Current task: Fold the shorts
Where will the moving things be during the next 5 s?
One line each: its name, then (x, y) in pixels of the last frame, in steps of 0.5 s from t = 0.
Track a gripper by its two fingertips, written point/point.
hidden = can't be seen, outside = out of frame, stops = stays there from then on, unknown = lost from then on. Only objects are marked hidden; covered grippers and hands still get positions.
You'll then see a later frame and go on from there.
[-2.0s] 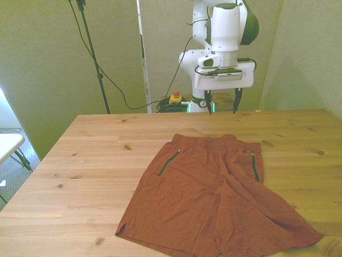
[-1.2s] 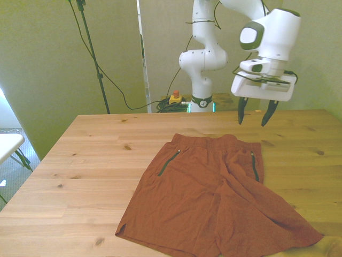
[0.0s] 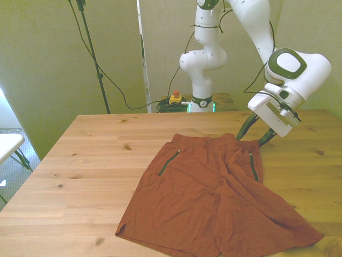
rust-orange shorts: (214, 201) (214, 201) (214, 201) (214, 201) (213, 196) (214, 193) (212, 188) (200, 182) (195, 180) (192, 179) (192, 179)
gripper: (240, 138)/(253, 148) (239, 138)/(253, 147) (242, 141)/(250, 146) (239, 142)/(242, 144) (235, 137)/(236, 137) (227, 129)/(227, 129) (215, 113)/(215, 113) (180, 109)/(180, 109) (168, 116)/(168, 116) (169, 120)/(172, 120) (161, 117)/(172, 116)

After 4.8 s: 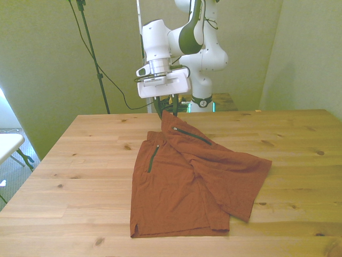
gripper: (166, 121)/(174, 120) (163, 108)/(181, 105) (221, 117)/(243, 119) (237, 124)/(250, 132) (234, 137)/(244, 145) (247, 151)/(257, 158) (235, 162)/(246, 169) (239, 167)/(249, 174) (259, 172)/(264, 176) (261, 176)/(263, 177) (254, 166)/(255, 166)

